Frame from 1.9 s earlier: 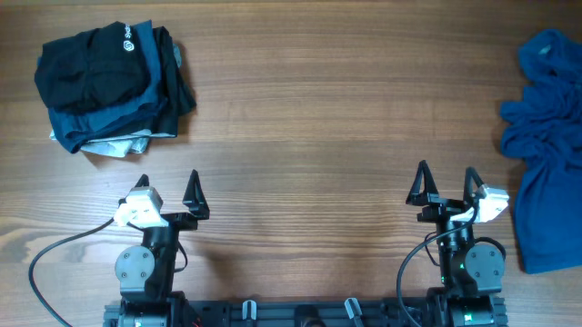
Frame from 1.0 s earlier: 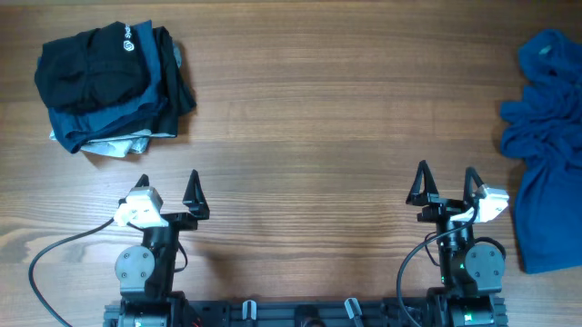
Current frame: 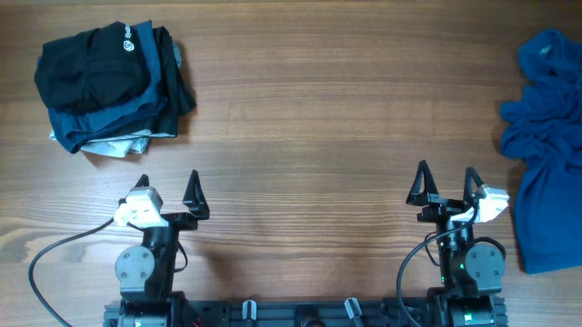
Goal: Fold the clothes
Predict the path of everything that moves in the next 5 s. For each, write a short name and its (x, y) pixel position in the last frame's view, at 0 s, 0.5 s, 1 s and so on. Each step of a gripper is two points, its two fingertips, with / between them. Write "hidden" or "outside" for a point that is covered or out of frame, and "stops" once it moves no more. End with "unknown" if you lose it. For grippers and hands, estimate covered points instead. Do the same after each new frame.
blue polo shirt: (551, 154) (551, 154) (551, 154) (551, 154) (551, 154) (551, 154) (551, 154) (551, 154) (551, 154) (551, 154) (522, 146)
robot's right gripper: (423, 163)/(466, 168) (423, 163)/(466, 168) (423, 163)/(466, 168) (423, 163)/(466, 168) (424, 163)/(465, 168) (475, 119)/(524, 133) (479, 42)/(530, 63) (498, 103)/(514, 113) (496, 96)/(516, 109) (493, 100)/(512, 112) (477, 99)/(477, 99)

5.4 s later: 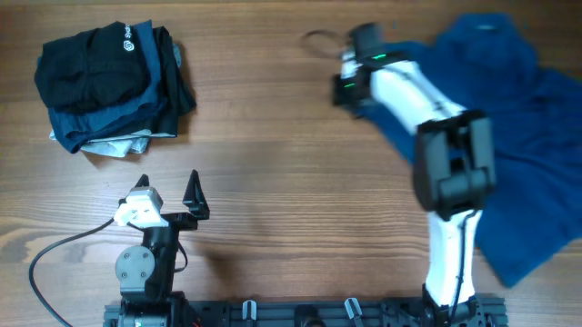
blue polo shirt: (498, 139) (416, 148) (390, 151) (390, 151) (390, 151) (390, 151) (390, 151) (390, 151) (391, 150) (394, 146) (404, 142)
robot's left gripper: (145, 176)/(191, 171) (145, 176)/(191, 171) (145, 177)/(190, 171) (144, 175)/(190, 170) (162, 149)/(210, 156) (221, 116)/(260, 122) stops
robot's right gripper: (332, 102)/(332, 102) (225, 171)/(229, 168) (213, 163)/(234, 146) (377, 78)/(420, 81) (455, 71)/(496, 88) (490, 71)/(516, 85) (461, 82)/(473, 94) (462, 89)/(467, 95) (468, 81)/(468, 81) (492, 37)/(492, 37) (506, 27)/(507, 27)

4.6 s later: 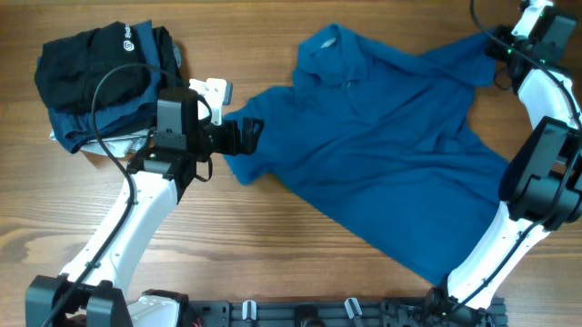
blue polo shirt: (395, 145) (404, 142) (404, 142) (404, 142) (404, 142) (402, 142) (384, 147) (372, 150) (366, 149) (359, 148) (353, 147)
robot's left gripper: (222, 117)/(260, 123) (222, 117)/(260, 123) (223, 100)/(262, 108) (241, 103)/(268, 112) (250, 126)/(257, 128) (234, 134)/(241, 134) (197, 174)/(212, 172) (250, 83)/(253, 83) (268, 100)/(268, 100) (222, 96)/(223, 96) (229, 80)/(241, 81)
robot's right gripper: (502, 30)/(502, 31) (502, 28)/(511, 29) outside/(577, 4) (496, 45)/(538, 65) (474, 73)/(512, 94) (468, 88)/(505, 111) (467, 89)/(505, 112) (471, 79)/(509, 101) (476, 66)/(514, 87) stops

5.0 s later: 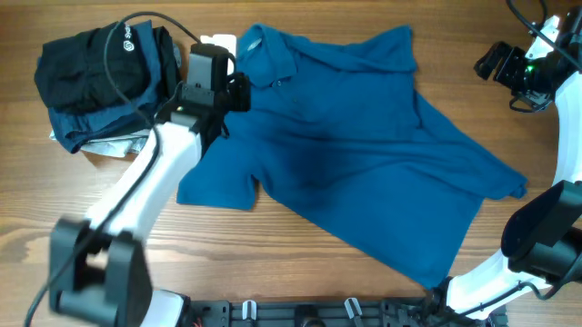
blue polo shirt: (353, 147) (353, 147) (353, 147) (353, 147) (356, 145) (361, 141) (363, 140) (367, 139) stops
robot's left gripper: (229, 80)/(241, 81) (236, 115)/(256, 115) (226, 115)/(268, 115) (226, 115)/(268, 116) (226, 115)/(268, 116) (226, 115)/(268, 116) (226, 115)/(268, 116) (226, 115)/(268, 116) (226, 113)/(268, 114) (223, 111)/(266, 111) (216, 109)/(259, 109)
robot's right gripper: (476, 66)/(514, 88) (471, 111)/(478, 117) (448, 132)/(448, 132) (445, 136)/(445, 136) (462, 85)/(462, 85) (490, 68)/(490, 68) (506, 134)/(506, 134) (523, 102)/(523, 103) (543, 55)/(564, 70) (503, 138)/(504, 139) (473, 209)/(473, 209)

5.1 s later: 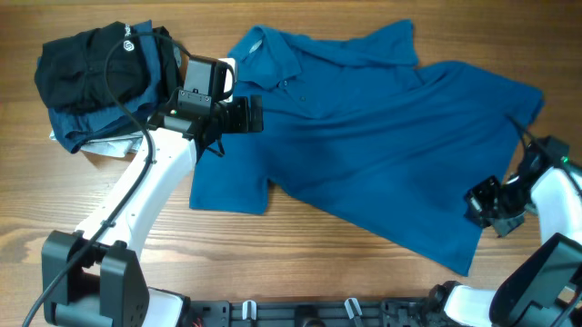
blue polo shirt: (369, 136) (369, 136) (391, 146) (390, 146) (388, 147) (385, 153) (379, 155) stops
robot's left gripper: (216, 109)/(259, 109) (215, 110)/(258, 109) (216, 110)/(259, 109) (246, 125)/(246, 125) (249, 179)/(249, 179) (236, 210)/(236, 210) (225, 220)/(225, 220) (239, 89)/(249, 87) (316, 40)/(323, 43) (345, 58)/(361, 74) (373, 52)/(385, 70)
robot's right gripper: (466, 216)/(467, 216) (462, 231)/(462, 231) (507, 247)/(507, 247) (545, 174)/(547, 184) (515, 129)/(532, 170) stops

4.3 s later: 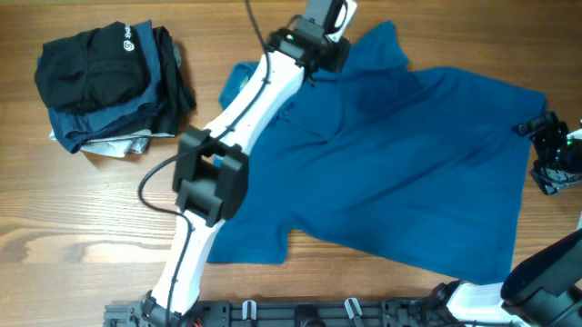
robot's left gripper: (330, 44)/(341, 49) (375, 61)/(387, 80) (362, 53)/(374, 70) (358, 63)/(369, 79) (362, 59)/(365, 64) (360, 44)/(361, 44) (320, 6)/(324, 9) (300, 25)/(307, 28) (313, 69)/(313, 69) (313, 78)/(314, 79) (304, 73)/(306, 74)

